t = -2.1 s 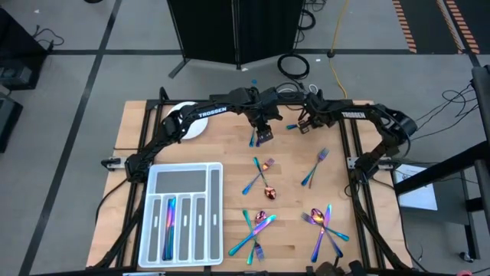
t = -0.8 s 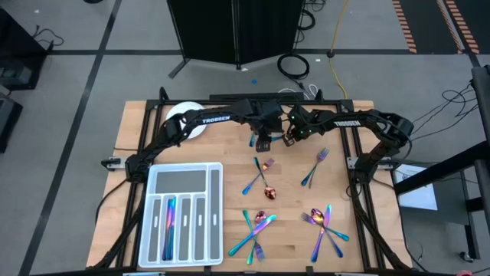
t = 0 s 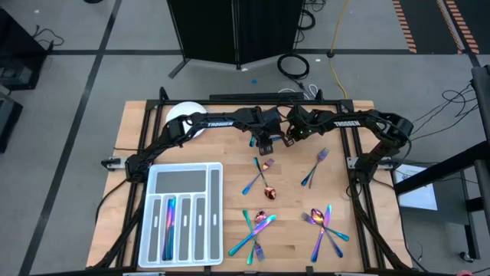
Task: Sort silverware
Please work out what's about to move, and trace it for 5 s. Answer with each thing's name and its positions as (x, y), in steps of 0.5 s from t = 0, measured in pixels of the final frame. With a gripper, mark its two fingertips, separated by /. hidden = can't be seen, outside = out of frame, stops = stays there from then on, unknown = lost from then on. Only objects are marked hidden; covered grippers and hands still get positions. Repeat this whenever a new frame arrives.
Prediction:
robot's left gripper: (268, 136)/(269, 143) (266, 135)/(268, 145) (266, 135)/(267, 146) (267, 141)/(269, 152) (265, 145)/(266, 151) (264, 146)/(265, 149) (265, 146)/(265, 148) (265, 147)/(265, 147) (268, 139)/(269, 143) (267, 138)/(270, 149) (264, 140)/(267, 151)
robot's right gripper: (293, 137)/(293, 137) (292, 137)/(292, 137) (293, 138)/(293, 138) (293, 138)/(293, 138) (292, 138)/(292, 138) (292, 138)/(292, 138) (295, 134)/(295, 134) (309, 124)/(309, 124) (311, 130)/(311, 130) stops

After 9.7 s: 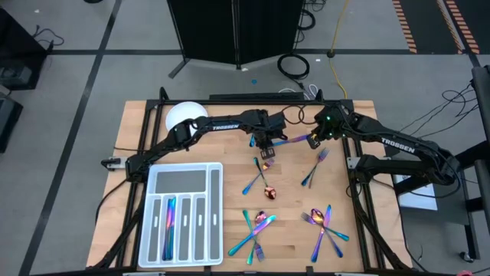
robot's right gripper: (312, 131)/(312, 131) (306, 134)/(306, 134) (305, 135)/(305, 135) (306, 136)/(306, 136) (306, 137)/(306, 137) (306, 137)/(306, 137) (306, 137)/(306, 137) (306, 137)/(306, 137) (308, 137)/(308, 137) (311, 122)/(311, 122) (302, 141)/(302, 141)

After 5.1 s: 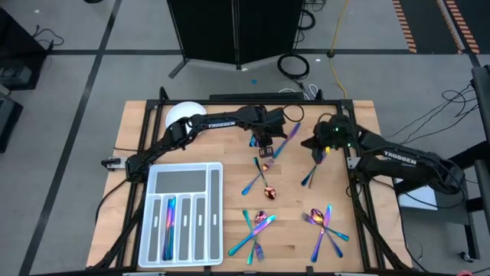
robot's left gripper: (268, 143)/(268, 144) (269, 145)/(270, 148) (270, 147)/(271, 153) (268, 143)/(268, 149) (268, 144)/(269, 149) (269, 144)/(270, 149) (267, 146)/(268, 152) (271, 147)/(272, 152) (276, 151)/(276, 159) (273, 147)/(275, 157) (269, 146)/(273, 156)
robot's right gripper: (300, 143)/(300, 143) (302, 136)/(302, 135) (298, 123)/(298, 123) (297, 118)/(297, 118) (298, 123)/(298, 123) (304, 126)/(304, 126) (307, 132)/(307, 132) (312, 138)/(312, 138) stops

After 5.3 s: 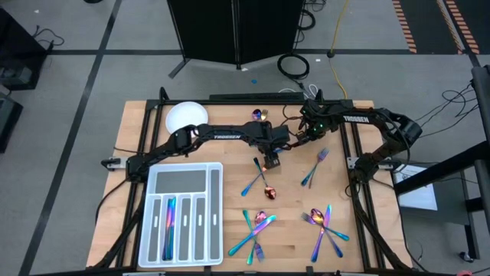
robot's left gripper: (268, 148)/(271, 157) (269, 149)/(271, 155) (269, 149)/(270, 152) (273, 145)/(274, 147) (275, 144)/(275, 147) (275, 144)/(276, 151) (276, 144)/(276, 151) (276, 144)/(276, 151) (275, 141)/(275, 148) stops
robot's right gripper: (312, 138)/(312, 138) (312, 138)/(312, 138) (312, 138)/(312, 138) (314, 124)/(314, 124) (315, 132)/(315, 132) (317, 142)/(317, 142) stops

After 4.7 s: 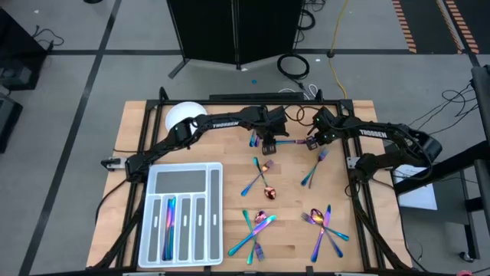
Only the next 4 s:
robot's right gripper: (318, 142)/(318, 142) (318, 142)/(318, 142) (318, 142)/(318, 142) (318, 142)/(318, 142) (317, 141)/(317, 141) (317, 129)/(317, 129) (310, 132)/(310, 132) (298, 141)/(300, 137) (291, 150)/(292, 141)

